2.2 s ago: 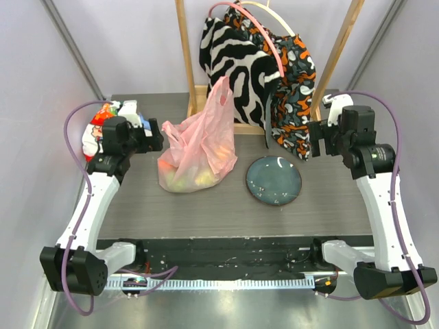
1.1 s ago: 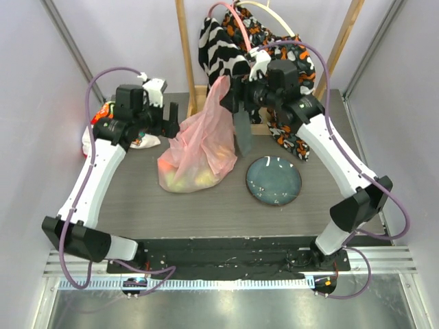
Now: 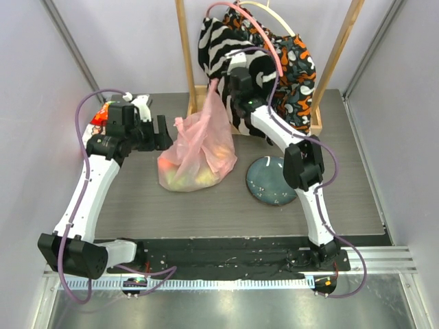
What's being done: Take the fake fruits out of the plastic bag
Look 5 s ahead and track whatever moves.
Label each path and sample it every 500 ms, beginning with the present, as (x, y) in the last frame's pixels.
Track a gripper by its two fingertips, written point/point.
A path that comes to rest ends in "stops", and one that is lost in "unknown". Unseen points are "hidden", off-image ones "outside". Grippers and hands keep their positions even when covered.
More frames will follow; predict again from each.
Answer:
pink plastic bag: (198, 145) (198, 146) (198, 147) (199, 146) (199, 146) (199, 145) (187, 131) (170, 115) (179, 134) (179, 141) (178, 149)
red apple: hidden hidden hidden hidden hidden hidden hidden (181, 130) (186, 139) (185, 152) (183, 158)
green apple: (178, 182) (178, 182) (178, 182) (178, 182) (178, 182) (178, 181) (171, 169) (162, 147) (166, 147) (164, 155) (164, 162)
orange fruit: (166, 166) (166, 166) (166, 166) (166, 166) (166, 166) (166, 165) (157, 156) (142, 142) (148, 149) (148, 158) (147, 163)
zebra-print cloth on pink hanger: (239, 71) (251, 72) (264, 73) stops
orange camouflage cloth on cream hanger: (278, 81) (291, 82) (303, 82) stops
robot's left gripper: (151, 142)/(172, 142) (153, 146)/(173, 145) (154, 139)/(176, 137) (159, 135)/(176, 132) (168, 130)/(169, 130) (156, 121)/(174, 116) (169, 120)/(170, 120) (117, 73)/(117, 73) (151, 175)/(151, 175) (150, 158)/(151, 158) (150, 172)/(150, 172)
robot's right gripper: (230, 77)/(231, 77) (280, 48)/(281, 48) (205, 80)/(217, 79) (214, 81)/(225, 83) (217, 92)/(217, 92) (215, 87)/(215, 87) (215, 86)/(215, 86) (208, 60)/(208, 60) (232, 157)/(240, 150) (200, 128)/(204, 119) (187, 164)/(188, 161)

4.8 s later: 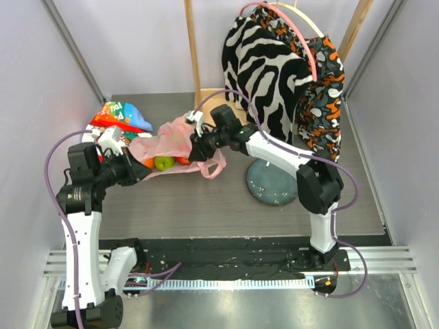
pink plastic bag: (178, 148) (178, 151) (170, 149) (169, 151) (172, 149) (177, 148) (179, 147) (179, 147) (179, 147) (177, 149) (176, 150)
red apple: (183, 157) (184, 160) hidden (192, 148) (196, 148) (204, 132) (247, 142) (271, 171) (268, 168) (262, 169) (264, 169)
robot's left gripper: (150, 169)/(150, 169) (150, 174)/(151, 174) (149, 177)/(149, 177) (151, 180)/(151, 180) (152, 177)/(152, 176) (153, 166)/(153, 166) (153, 158)/(153, 158) (153, 157)/(153, 157) (153, 160)/(153, 160) (151, 165)/(151, 165) (146, 167)/(146, 167)
robot's right gripper: (188, 160)/(190, 157) (173, 163)/(174, 159) (178, 153)/(184, 146) (180, 141)/(194, 128) (189, 153)/(199, 141) (187, 139)/(197, 128) (245, 152)/(256, 137) (262, 177)/(270, 163) (256, 175)/(266, 158) (227, 143)/(237, 125) (189, 163)/(194, 154)

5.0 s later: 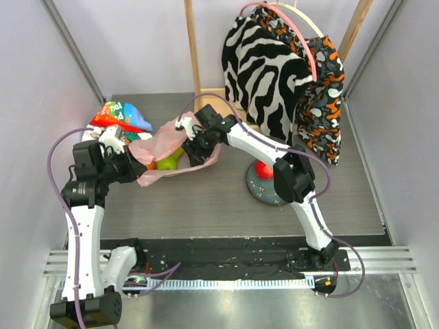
pink plastic bag: (176, 150) (188, 168) (188, 171) (187, 168) (188, 163) (190, 163) (190, 162) (190, 162) (190, 162) (190, 162) (187, 166)
yellow mango: hidden hidden (208, 161) (207, 158) (202, 152) (206, 147) (246, 143) (288, 169) (285, 169) (285, 168) hidden
green pear: (176, 153) (193, 171) (196, 173) (196, 171) (196, 167) (197, 168) (196, 169) stops
green apple: (167, 164) (177, 181) (181, 186) (181, 184) (181, 182) (181, 182) (182, 183) stops
orange fruit: (150, 164) (158, 179) (161, 181) (162, 180) (164, 178) (164, 178) (165, 177) hidden hidden (164, 179) (163, 179)
robot's left gripper: (145, 167)/(145, 167) (147, 178)/(147, 178) (150, 168)/(150, 168) (150, 164)/(150, 164) (151, 163)/(151, 163) (152, 154)/(152, 154) (155, 149)/(155, 149) (155, 148)/(155, 148) (154, 148)/(155, 148) (155, 151)/(155, 151) (145, 168)/(146, 168)
robot's right gripper: (192, 166)/(198, 157) (209, 175)/(215, 165) (198, 173)/(201, 164) (199, 160)/(206, 149) (205, 158)/(211, 151) (208, 151)/(213, 142) (275, 144)/(284, 137) (289, 174)/(299, 169) (285, 174)/(295, 168) (266, 155)/(283, 141) (197, 169)/(203, 158)

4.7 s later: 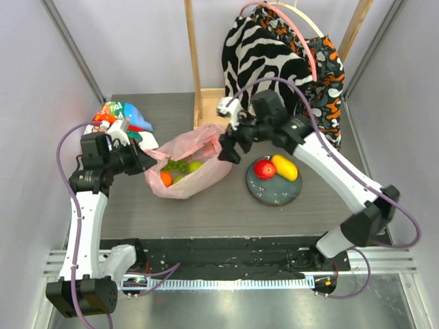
pink plastic bag: (189, 162) (185, 169) (183, 173) (184, 171) (185, 166) (186, 165) (186, 165) (186, 165) (185, 167) (182, 172) (180, 179)
green pear: (195, 169) (193, 173) (195, 176) (198, 163) (213, 151) (276, 182) (286, 195) (284, 190) (279, 190) (276, 191) (275, 191)
green apple: (181, 184) (180, 187) (179, 188) (180, 187) (181, 185) (180, 184) (180, 184) (180, 184) (180, 185) (177, 188) (174, 192)
robot's left gripper: (155, 161)/(156, 161) (142, 172)/(142, 172) (136, 178)/(137, 178) (140, 178)/(140, 178) (144, 172)/(144, 172) (146, 170)/(146, 170) (146, 170)/(147, 170) (148, 171)/(148, 171) (141, 177)/(142, 177) (130, 180)/(131, 180) (124, 208)/(124, 209)
robot's right gripper: (219, 156)/(228, 137) (202, 196)/(207, 185) (192, 185)/(202, 167) (196, 172)/(205, 161) (210, 145)/(219, 130) (279, 192)/(289, 179) (285, 199)/(295, 186) (282, 191)/(296, 176) (232, 153)/(244, 135) (186, 179)/(194, 169) (186, 205)/(195, 189)

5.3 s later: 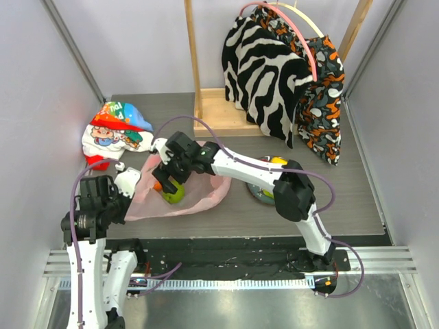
pink plastic bag: (179, 182) (178, 182) (179, 183) (178, 180) (178, 180) (178, 180) (178, 180) (178, 180) (178, 179) (176, 178) (171, 179)
green apple: (174, 193) (172, 193) (187, 188) (243, 188) (260, 187) (259, 185) stops
orange fruit: (160, 184) (159, 184) (160, 184) (159, 183) (159, 183) (159, 183) (159, 183) (158, 183) (156, 183) (152, 180) (147, 177)
robot's left gripper: (124, 209)/(124, 209) (124, 206)/(125, 206) (127, 198)/(127, 198) (128, 192)/(128, 193) (126, 192)/(127, 192) (127, 194)/(127, 194) (127, 194)/(128, 194) (128, 193)/(128, 193) (127, 189)/(128, 189) (126, 189)/(127, 189) (127, 198)/(127, 199)
robot's right gripper: (165, 192)/(176, 175) (168, 197)/(179, 186) (184, 184)/(191, 172) (248, 190)/(248, 172) (263, 189)/(260, 173) (265, 189)/(258, 172) (261, 183)/(253, 161) (177, 158)/(183, 144) (165, 181)/(171, 172) (159, 189)/(169, 178) (146, 179)/(161, 171)

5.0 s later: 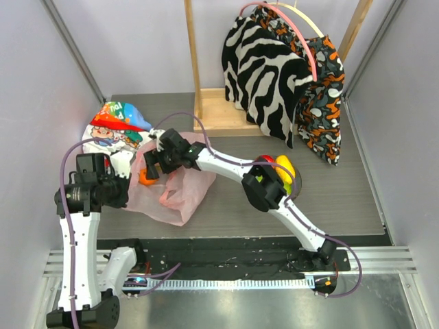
pink plastic bag: (171, 179) (165, 174) (161, 175) (161, 174) (161, 174) (161, 173) (161, 173) (161, 174) (161, 174) (162, 173) (164, 171)
orange fruit: (147, 177) (140, 178) (135, 188) (185, 173) (246, 155) (303, 178) (303, 187) (294, 186) stops
robot's left gripper: (127, 198)/(127, 199) (127, 197)/(127, 197) (128, 191)/(128, 191) (125, 197)/(126, 197) (129, 184)/(129, 184) (133, 178)/(134, 178) (135, 180)/(135, 180) (136, 180)/(136, 180) (137, 180)/(138, 180) (138, 179)/(139, 179) (135, 177)/(136, 178)
robot's right gripper: (147, 179)/(163, 171) (137, 181)/(151, 174) (126, 188)/(139, 181) (142, 183)/(153, 176) (197, 154)/(206, 144) (296, 178)/(310, 173) (298, 189)/(310, 183) (288, 186)/(299, 180) (290, 190)/(306, 181) (240, 161)/(249, 142) (170, 171)/(175, 162)

